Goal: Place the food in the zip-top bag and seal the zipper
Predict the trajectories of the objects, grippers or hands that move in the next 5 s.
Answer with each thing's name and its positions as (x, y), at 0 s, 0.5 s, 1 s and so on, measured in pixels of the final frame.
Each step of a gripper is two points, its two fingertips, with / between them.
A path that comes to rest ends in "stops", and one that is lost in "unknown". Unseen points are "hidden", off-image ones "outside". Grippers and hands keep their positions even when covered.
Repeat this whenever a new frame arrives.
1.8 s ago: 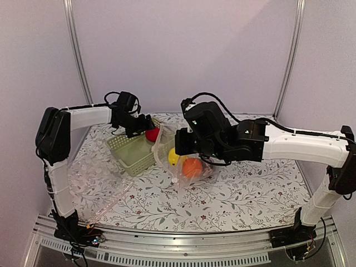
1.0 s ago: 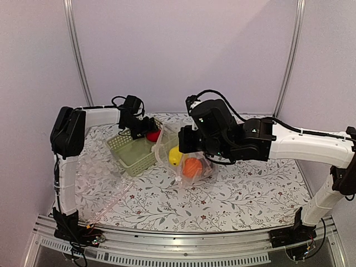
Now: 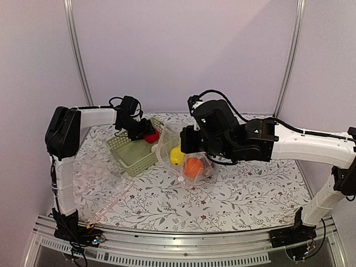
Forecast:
red apple: (151, 135) (152, 124) (154, 117) (162, 122) (167, 134) (172, 143) (174, 146) (177, 155) (180, 168) (188, 168) (194, 169)
yellow lemon: (178, 155) (179, 154) (180, 154) (180, 154) (178, 153) (176, 152) (172, 153) (172, 154) (175, 153) (184, 154) (190, 156)
robot's left gripper: (143, 137)/(154, 132) (135, 122)/(146, 118) (148, 118)/(157, 120) (158, 123)/(163, 131) (166, 140)/(173, 149) (163, 139)/(173, 148) (167, 143)/(175, 152) (167, 144)/(178, 153) (167, 143)/(179, 152) (161, 132)/(170, 145) (147, 116)/(160, 124)
robot's right gripper: (182, 135)/(182, 135) (183, 133)/(183, 133) (186, 131)/(186, 131) (187, 130)/(187, 130) (187, 130)/(187, 130) (183, 131)/(183, 131) (175, 131)/(175, 131) (172, 134)/(172, 134) (172, 134)/(172, 134) (176, 134)/(176, 134) (183, 132)/(183, 132)

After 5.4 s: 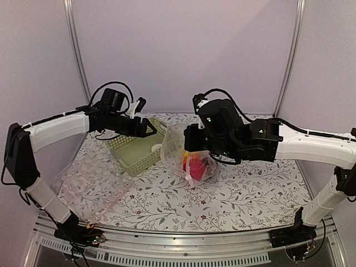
white garlic bulb: (157, 149) (157, 149) (157, 149) (157, 149) (158, 148) (163, 148) (166, 145) (165, 132) (160, 111) (156, 103) (162, 120)
green plastic basket: (140, 147) (140, 147) (140, 147) (140, 147) (141, 147) (145, 147) stops
robot's left gripper: (144, 132)/(156, 132) (144, 145)/(152, 141) (145, 149)/(153, 144) (148, 151)/(156, 147) (153, 151)/(160, 146) (158, 149)/(164, 145) (162, 145)/(163, 144) (158, 127)/(158, 127) (150, 113)/(150, 113) (140, 94)/(140, 94) (151, 117)/(151, 117)
robot's right gripper: (186, 132)/(186, 132) (186, 132)/(186, 132) (187, 132)/(187, 132) (187, 132)/(187, 132) (186, 132)/(186, 132) (186, 132)/(186, 132) (186, 133)/(186, 133) (186, 133)/(186, 133) (188, 133)/(188, 133) (193, 129)/(193, 129) (193, 129)/(193, 129)

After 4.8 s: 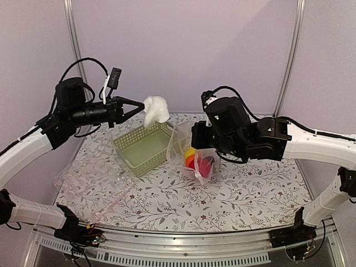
white garlic bulb: (156, 111) (170, 131) (176, 140) (180, 145) (180, 146) (181, 146) (182, 154) (183, 155) (185, 156) (184, 153) (182, 147)
clear zip-top bag with slider: (194, 154) (194, 154) (192, 154) (191, 155) (190, 155) (190, 156) (190, 156) (191, 156) (192, 156) (191, 151) (189, 143)
yellow lemon: (192, 155) (192, 155) (191, 156) (189, 157) (188, 157) (188, 157) hidden hidden hidden hidden (178, 152)
orange fruit: (195, 163) (195, 163) (193, 163) (191, 164) (191, 164) (191, 164) (191, 165) (191, 165) (192, 165) (189, 164) (185, 161)
robot's left gripper: (144, 106)/(144, 106) (158, 126)/(158, 126) (166, 131)/(166, 131) (172, 139)/(172, 139) (174, 137)/(174, 137) (176, 136)/(176, 136) (175, 137)/(183, 139) (156, 134)/(171, 138) (158, 167)/(169, 165) (164, 164)/(170, 162) (174, 136)/(174, 136)
robot's right gripper: (193, 129)/(193, 129) (193, 129)/(193, 129) (191, 128)/(191, 128) (188, 131)/(188, 131) (187, 132)/(187, 132) (185, 133)/(185, 133) (185, 133)/(185, 133) (188, 133)/(188, 133) (189, 132)/(189, 132) (189, 132)/(189, 132) (190, 122)/(191, 122)

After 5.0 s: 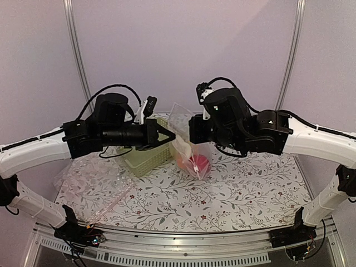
red apple: (199, 164) (194, 166) (189, 169) (184, 171) (183, 171) (183, 170) (184, 172) (186, 175) (184, 180) (175, 191) (168, 198)
white garlic bulb: (182, 147) (179, 155) (175, 162) (171, 169) (171, 169) (170, 169) hidden hidden hidden hidden (174, 185)
clear zip-top bag with slider: (189, 143) (185, 151) (180, 160) (175, 168) (175, 168) (174, 168) (179, 167) (186, 166) (188, 168) (175, 176) (166, 181)
yellow lemon: (178, 152) (171, 163) (165, 173) (158, 183) (157, 183) (156, 183) hidden hidden hidden hidden (154, 198)
orange fruit: (185, 161) (182, 169) (178, 178) (174, 186) (173, 186) (173, 185) (179, 184) (189, 183) (192, 184) (182, 191) (175, 195)
dark purple fruit: hidden hidden hidden (191, 191) (190, 191) (189, 190) (192, 193) (195, 196) (197, 199) (192, 201) (189, 203)
green cucumber: hidden hidden hidden (174, 201) (173, 201) (173, 200) (177, 201) (183, 202) (185, 204) (180, 211) (176, 215)
robot's left gripper: (174, 137)/(174, 137) (180, 129)/(180, 129) (164, 131)/(164, 131) (163, 131)/(163, 131) (162, 131)/(162, 131) (162, 130)/(162, 130) (160, 132)/(163, 130) (129, 96)/(141, 96) (142, 101)/(146, 114) (163, 115)/(163, 134) (174, 132)/(173, 146)
robot's right gripper: (190, 123)/(191, 123) (197, 113)/(199, 113) (198, 130)/(217, 126) (201, 147)/(212, 142) (195, 149)/(202, 145) (196, 152)/(201, 149) (199, 149)/(199, 149) (195, 117)/(195, 117) (186, 130)/(186, 130) (182, 146)/(182, 146) (181, 150)/(181, 150)

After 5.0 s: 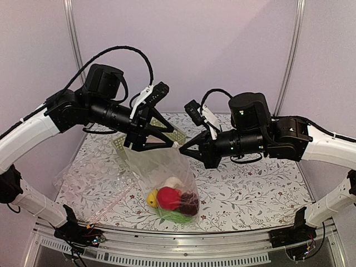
clear zip-top bag with slider: (166, 181) (166, 181) (166, 181) (165, 181) (165, 181) (164, 181) (164, 181) (164, 181) (164, 180) (164, 177) (160, 177)
dark purple fruit: (189, 203) (189, 203) (188, 203) (188, 204) (188, 204) (187, 204) (187, 204) (187, 204) (189, 201) (189, 197) (187, 195)
robot's left gripper: (173, 131)/(173, 145) (177, 141)/(175, 151) (180, 141)/(178, 151) (178, 136)/(177, 148) (178, 143)/(177, 150) (177, 146)/(177, 147) (178, 145)/(177, 149) (179, 149)/(179, 150) (181, 145)/(181, 147) (181, 142)/(180, 144) (177, 142)/(177, 143)
robot's right gripper: (181, 150)/(181, 150) (182, 150)/(182, 150) (182, 151)/(182, 151) (181, 152)/(181, 152) (182, 152)/(182, 152) (183, 150)/(183, 150) (183, 150)/(183, 150) (183, 150)/(183, 150) (186, 146)/(186, 146) (188, 142)/(188, 142) (189, 141)/(189, 141)

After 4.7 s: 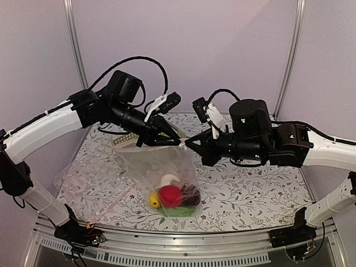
red apple: (170, 196) (164, 196) (160, 196) (159, 197) (159, 198) (159, 198) (159, 198) (159, 198) (160, 197) (165, 195) (171, 193)
white garlic bulb: (170, 182) (165, 182) (161, 182) (160, 183) (160, 183) (161, 183) (161, 183) (161, 183) (161, 182) (166, 180) (172, 179)
clear zip-top bag with slider: (164, 177) (157, 177) (152, 178) (152, 178) (152, 179) (152, 179) (152, 179) (153, 178) (153, 177) (159, 175) (164, 172)
yellow lemon: (156, 200) (150, 199) (146, 199) (145, 199) (145, 199) (145, 199) (145, 199) (145, 199) (145, 199) (150, 197) (157, 195)
orange fruit: hidden hidden (164, 192) (163, 192) (163, 192) (163, 192) (163, 192) (163, 192) (164, 192) (169, 191) (174, 189)
dark purple fruit: (190, 196) (184, 195) (180, 194) (180, 196) (180, 196) (180, 196) (180, 196) (180, 196) (180, 195) (186, 194) (192, 192)
green cucumber: (177, 211) (173, 210) (170, 210) (170, 211) (170, 211) (170, 211) (170, 211) (170, 211) (170, 211) (175, 209) (181, 207)
robot's left gripper: (178, 141)/(178, 143) (175, 141)/(175, 142) (161, 145)/(161, 146) (163, 147)/(163, 148) (164, 147)/(164, 148) (163, 144)/(162, 150) (161, 141)/(160, 145) (161, 141)/(160, 145) (162, 143)/(162, 144) (167, 137)/(167, 138) (168, 136)/(168, 138)
robot's right gripper: (189, 141)/(189, 141) (190, 139)/(190, 139) (198, 137)/(203, 134) (169, 163)/(181, 150) (164, 155)/(164, 154) (164, 153)/(164, 153) (164, 153)/(164, 153) (165, 152)/(165, 152) (167, 149)/(167, 149) (178, 142)/(178, 142) (182, 140)/(182, 140)

